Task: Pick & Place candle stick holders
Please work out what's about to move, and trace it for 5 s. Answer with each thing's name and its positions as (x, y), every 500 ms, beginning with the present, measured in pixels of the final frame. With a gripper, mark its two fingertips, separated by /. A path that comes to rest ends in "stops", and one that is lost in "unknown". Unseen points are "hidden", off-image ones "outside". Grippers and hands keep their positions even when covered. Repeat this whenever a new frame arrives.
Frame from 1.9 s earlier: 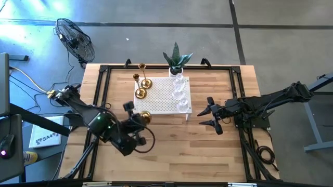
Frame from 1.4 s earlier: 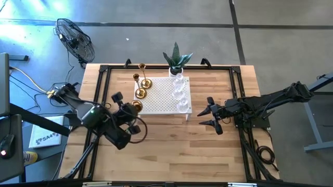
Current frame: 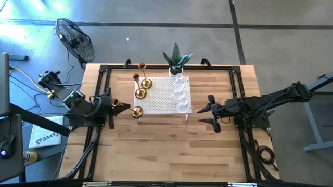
short gold candlestick holder: (130, 109) (130, 108) (139, 102) (138, 101) (139, 101) stops
robot's left gripper: (131, 105)/(131, 105) (131, 106)/(131, 107) (140, 97)/(140, 97) (140, 97)/(140, 98) (144, 99)/(144, 100) (142, 92)/(143, 95) (142, 93)/(144, 99) (140, 94)/(142, 101) (137, 102)/(137, 110) (130, 108)/(127, 115) (122, 112)/(121, 114)
robot's right gripper: (198, 121)/(197, 114) (197, 119)/(196, 112) (197, 120)/(197, 113) (197, 118)/(197, 112) (197, 119)/(197, 112) (198, 119)/(197, 112) (198, 119)/(197, 112) (198, 119)/(197, 112) (198, 121)/(197, 114) (198, 119)/(197, 113) (207, 120)/(207, 120)

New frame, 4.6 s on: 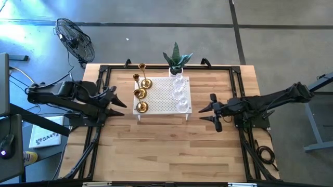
robot's left gripper: (127, 107)/(125, 115) (122, 113)/(122, 114) (127, 116)/(127, 117) (117, 112)/(117, 112) (123, 111)/(123, 111) (125, 114)/(125, 114) (125, 114)/(125, 114) (125, 114)/(125, 114) (125, 114)/(125, 114) (128, 116)/(128, 116) (130, 119)/(130, 119)
robot's right gripper: (199, 118)/(198, 113) (209, 119)/(209, 118) (216, 118)/(216, 118) (226, 112)/(226, 112) (217, 111)/(217, 111) (214, 114)/(214, 114) (213, 114)/(213, 114) (211, 113)/(211, 113) stops

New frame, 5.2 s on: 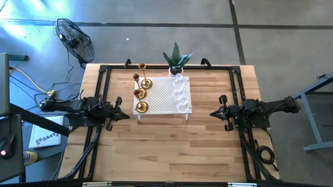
robot's left gripper: (130, 118)/(130, 118) (132, 112)/(132, 112) (131, 115)/(131, 115) (131, 115)/(131, 115) (131, 115)/(131, 115) (132, 109)/(132, 109) (132, 103)/(132, 103) stops

